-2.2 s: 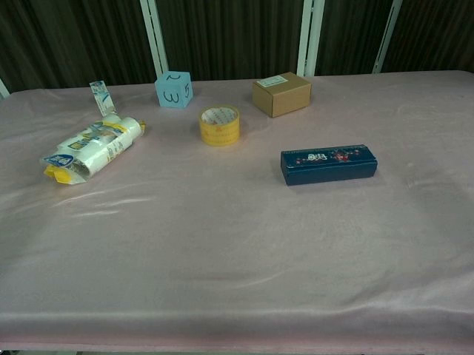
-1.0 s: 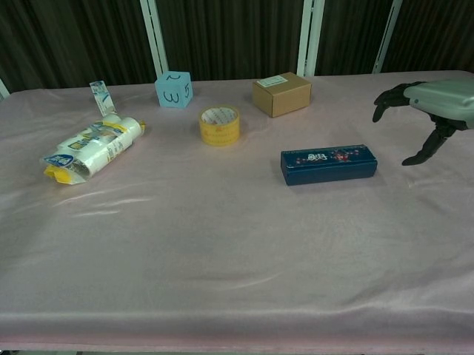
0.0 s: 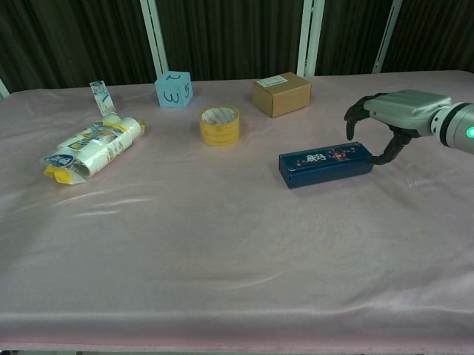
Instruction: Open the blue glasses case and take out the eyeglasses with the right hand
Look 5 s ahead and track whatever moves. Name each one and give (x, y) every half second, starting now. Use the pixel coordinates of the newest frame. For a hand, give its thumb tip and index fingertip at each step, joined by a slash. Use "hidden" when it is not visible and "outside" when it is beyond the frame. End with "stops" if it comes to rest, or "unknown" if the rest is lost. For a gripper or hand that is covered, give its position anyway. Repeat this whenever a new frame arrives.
blue glasses case: (326, 165) (325, 165) (324, 165) (324, 165) (323, 166) (323, 164) (323, 164) (323, 164) (323, 164) (315, 166) (291, 180)
five-fingered robot hand: (370, 160)/(350, 139) (363, 156)/(347, 141) (361, 155)/(345, 142) (355, 150)/(342, 141) (345, 141)/(338, 138) (344, 139)/(330, 120) (351, 140)/(321, 92) (341, 153)/(309, 118) (323, 173)/(295, 157) (307, 189)/(282, 174) (316, 220)/(286, 202)

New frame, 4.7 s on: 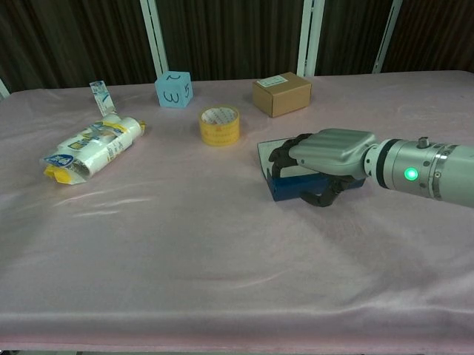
blue glasses case: (310, 168) (292, 188) (328, 209) (356, 208) (365, 206) stops
thin-framed eyeglasses: hidden (304, 193) (329, 200) (344, 199) (346, 196) stops
five-fingered robot hand: (301, 195)/(276, 179) (337, 230)/(303, 211) (412, 236)/(372, 218) (433, 213)/(395, 195) (414, 186)/(383, 171) (412, 178)/(379, 154) (371, 172)/(348, 157) (361, 179)/(341, 166) (351, 180)/(339, 173) (348, 180)/(339, 174) (344, 180)/(337, 175)

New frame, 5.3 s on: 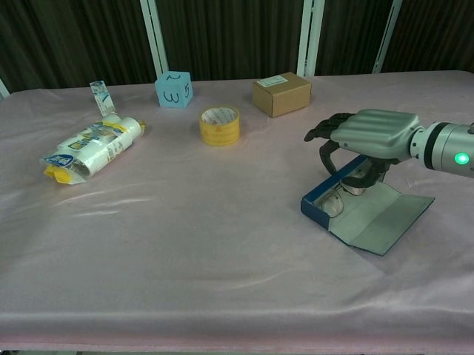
blue glasses case: (364, 204) (351, 184) (344, 174) (341, 178) (344, 164) (364, 152) (375, 149) stops
thin-framed eyeglasses: (343, 193) (334, 170) (338, 175) (351, 202) (356, 199) (369, 206) stops
five-fingered robot hand: (342, 180)/(335, 175) (336, 156)/(329, 149) (331, 147)/(325, 139) (331, 150)/(325, 141) (337, 135)/(332, 125) (361, 126)/(356, 115) (388, 134)/(375, 109) (398, 141)/(367, 100) (397, 186)/(384, 167) (379, 198)/(373, 188) (372, 198)/(371, 193)

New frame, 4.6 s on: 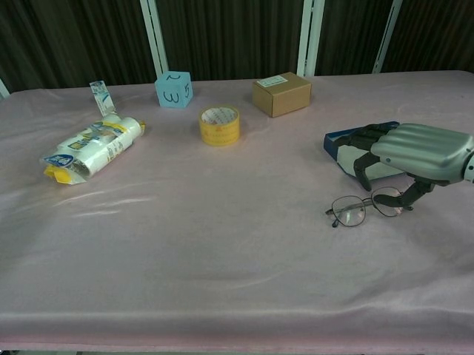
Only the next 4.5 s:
thin-framed eyeglasses: (369, 206) (369, 206) (369, 206) (368, 206) (368, 206) (328, 189) (267, 179) (221, 185) stops
five-fingered robot hand: (374, 198)/(370, 190) (372, 198)/(372, 194) (371, 198)/(371, 194) (369, 200)/(368, 196) (366, 200)/(366, 197) (327, 183)/(327, 181) (267, 174)/(267, 173) (223, 187)/(210, 166) (319, 163)/(283, 99) outside

